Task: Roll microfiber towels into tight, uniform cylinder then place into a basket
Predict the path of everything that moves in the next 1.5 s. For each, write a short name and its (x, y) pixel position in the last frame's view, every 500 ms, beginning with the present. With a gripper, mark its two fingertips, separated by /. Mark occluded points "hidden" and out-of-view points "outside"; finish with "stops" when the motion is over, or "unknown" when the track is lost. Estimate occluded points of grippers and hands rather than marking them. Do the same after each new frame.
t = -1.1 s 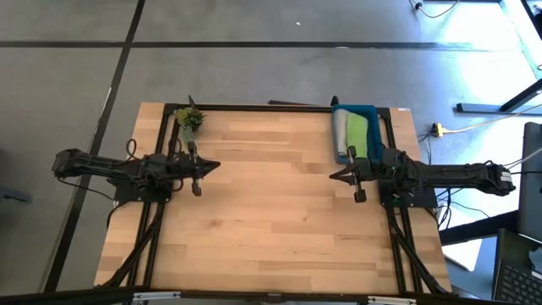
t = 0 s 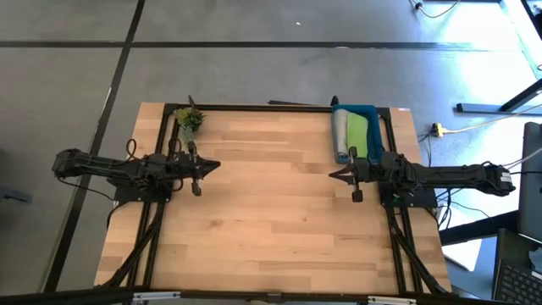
robot's right gripper: (329, 175)/(328, 175) (337, 173)/(337, 173) stops

